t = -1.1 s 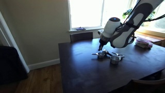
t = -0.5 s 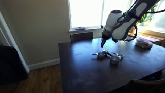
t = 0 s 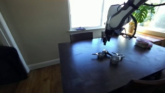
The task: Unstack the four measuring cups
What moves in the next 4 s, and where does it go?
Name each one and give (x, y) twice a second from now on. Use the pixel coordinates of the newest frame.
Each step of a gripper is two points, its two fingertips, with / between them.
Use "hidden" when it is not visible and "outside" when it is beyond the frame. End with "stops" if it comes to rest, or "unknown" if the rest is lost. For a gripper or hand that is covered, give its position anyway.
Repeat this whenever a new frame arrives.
gripper: (108, 41)/(105, 45) (107, 45)/(103, 48) (107, 47)/(103, 50) (108, 48)/(105, 51) (108, 49)/(105, 52) (107, 52)/(106, 53) (105, 51)/(105, 51) (105, 49)/(104, 50) (111, 44)/(107, 47)

